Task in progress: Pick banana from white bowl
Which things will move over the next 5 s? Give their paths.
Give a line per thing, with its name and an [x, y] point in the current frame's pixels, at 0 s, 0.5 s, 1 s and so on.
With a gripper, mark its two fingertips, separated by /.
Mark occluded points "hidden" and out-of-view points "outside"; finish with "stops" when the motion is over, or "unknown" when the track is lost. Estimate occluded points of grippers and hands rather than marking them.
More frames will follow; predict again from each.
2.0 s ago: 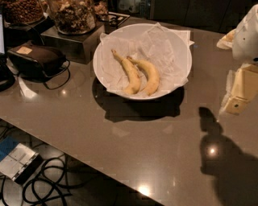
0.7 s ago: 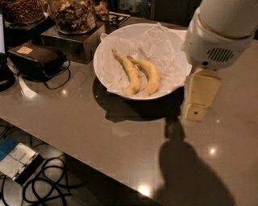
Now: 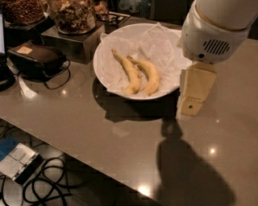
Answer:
robot gripper: [184, 120]/[178, 44] [158, 102]/[162, 41] [147, 95]/[157, 39] [146, 84]/[169, 37] [142, 76]/[174, 35] [138, 75]/[172, 39] [139, 72]/[173, 46] [138, 70]/[175, 46] [135, 68]/[175, 45] [130, 68]/[171, 46] [131, 67]/[168, 48]

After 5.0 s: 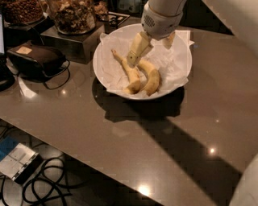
robot gripper: [131, 67]/[168, 48] [134, 67]/[166, 52] [135, 69]/[165, 55] [137, 72]/[163, 59] [139, 74]/[162, 63] [140, 77]/[162, 66] [139, 80]/[162, 70] [140, 81]/[161, 72] [142, 81]/[160, 74] [145, 82]/[159, 76] [146, 82]/[158, 76]

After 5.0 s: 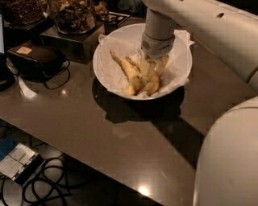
yellow banana: [149, 76] [149, 76] [147, 73] [145, 69] [143, 68] [142, 67] [139, 66] [149, 73] stops
robot gripper: [146, 82]/[158, 76] [146, 81]/[158, 75] [147, 75]/[157, 69] [146, 69]/[156, 63] [145, 67]/[155, 61] [146, 63]/[154, 59] [150, 55]/[153, 54] [150, 51]/[153, 50] [149, 52]/[152, 51] [149, 53]/[152, 51] [139, 57]/[163, 41]

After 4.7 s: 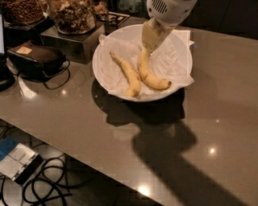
robot gripper: [150, 53]/[152, 51] [134, 59]/[169, 36] [127, 62]/[177, 28] [131, 66]/[178, 35] [137, 67]/[172, 43] [143, 66]/[163, 53] [149, 65]/[154, 62] [145, 70]/[155, 63] [142, 74]/[156, 63] [141, 76]/[155, 65] [142, 78]/[155, 68]

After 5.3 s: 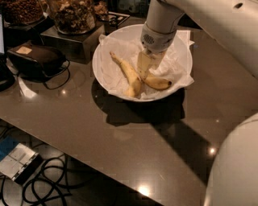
yellow banana: [149, 73] [149, 73] [149, 73] [149, 73] [148, 74] [148, 73] [147, 72] [144, 66] [141, 58] [138, 51] [136, 49]
robot gripper: [143, 80]/[155, 69] [144, 81]/[156, 72] [144, 82]/[155, 73] [144, 83]/[155, 75] [144, 85]/[155, 76] [145, 85]/[154, 77] [145, 86]/[154, 78] [142, 81]/[150, 73] [140, 75]/[148, 67] [138, 68]/[146, 61] [136, 67]/[144, 59]

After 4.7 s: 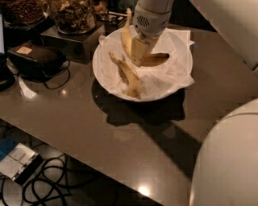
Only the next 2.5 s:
yellow banana: [137, 49] [135, 49] [126, 49] [116, 48] [107, 51] [94, 55]
robot gripper: [137, 66]/[146, 59] [135, 67]/[143, 59] [127, 67]/[135, 59] [117, 68]/[125, 60] [108, 72]/[116, 63] [96, 78]/[105, 68]

